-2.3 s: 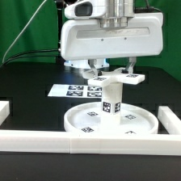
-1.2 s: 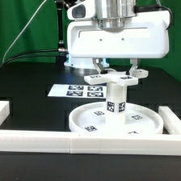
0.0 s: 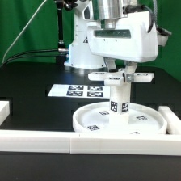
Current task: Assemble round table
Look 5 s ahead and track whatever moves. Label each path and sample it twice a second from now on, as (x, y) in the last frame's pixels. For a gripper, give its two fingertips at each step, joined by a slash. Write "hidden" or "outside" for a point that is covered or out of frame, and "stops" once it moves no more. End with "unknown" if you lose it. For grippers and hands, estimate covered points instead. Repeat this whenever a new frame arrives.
gripper: (115, 78)/(127, 81) (118, 77)/(124, 81) (120, 75)/(124, 80) (121, 59)/(128, 62) (118, 66)/(138, 69) (115, 68)/(142, 68) (112, 67)/(145, 65) (111, 69)/(143, 64) (110, 71)/(137, 63) (111, 71)/(129, 63) (113, 71)/(123, 63)

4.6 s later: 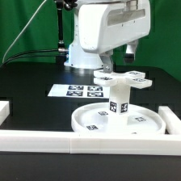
white cross-shaped table base: (122, 79) (122, 79) (122, 79) (122, 79) (121, 79) (121, 79) (119, 79) (116, 79) (114, 79) stops
white cylindrical table leg: (119, 102) (119, 102) (119, 102) (119, 102) (119, 102) (119, 102) (117, 102) (115, 102) (112, 102) stops
white round tabletop: (119, 122) (119, 122) (119, 122) (119, 122) (118, 122) (118, 122) (117, 122) (114, 122) (112, 122) stops
gripper: (112, 71)/(128, 63) (114, 71)/(121, 63) (119, 70)/(119, 63) (123, 74)/(121, 67) (124, 81)/(123, 73) (121, 82)/(121, 74) (115, 84)/(116, 75) (113, 86)/(115, 76) (112, 84)/(114, 78) (109, 84)/(118, 78) (105, 83)/(121, 78)

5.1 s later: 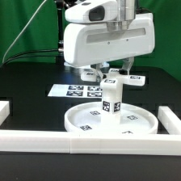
white cross-shaped table base: (113, 79) (118, 79) (121, 79) stops
white cylindrical table leg: (112, 102) (117, 102) (120, 102) stops
white round tabletop: (111, 122) (116, 122) (119, 122) stops
gripper: (104, 83)/(122, 79) (107, 81)/(129, 80) (111, 80)/(132, 80) (113, 79)/(131, 81) (116, 78)/(129, 81) (118, 78)/(126, 82) (119, 77)/(127, 83) (119, 65)/(130, 69) (122, 72)/(143, 77) (118, 73)/(147, 74) (116, 67)/(148, 64)

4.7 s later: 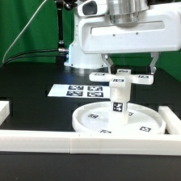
gripper: (117, 73)/(148, 73) (113, 61)/(145, 57) (107, 73)/(135, 66) (108, 75)/(129, 67) (108, 79)/(126, 70) (112, 79)/(132, 71) (112, 81)/(132, 73) (109, 85)/(131, 78) (114, 83)/(129, 79) (113, 83)/(130, 79) (111, 82)/(132, 80)

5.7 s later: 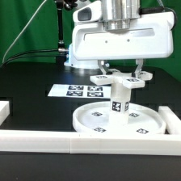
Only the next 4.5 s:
white cross-shaped table base: (121, 79) (120, 79) (120, 79) (121, 78) (120, 78) (119, 77) (118, 76) (118, 78) (118, 80) (119, 80)
white cylindrical table leg: (120, 102) (119, 101) (119, 101) (120, 101) (119, 100) (119, 99) (119, 98) (117, 100) (117, 102) (117, 102)
white round tabletop: (119, 122) (119, 122) (119, 121) (119, 120) (119, 120) (120, 119) (120, 118) (118, 120) (116, 122) (116, 122)
gripper: (112, 81)/(133, 80) (113, 80)/(131, 81) (117, 79)/(126, 81) (120, 79)/(123, 82) (122, 78)/(120, 82) (123, 77)/(114, 80) (124, 76)/(112, 79) (125, 74)/(109, 77) (129, 62)/(107, 65) (129, 56)/(107, 59)

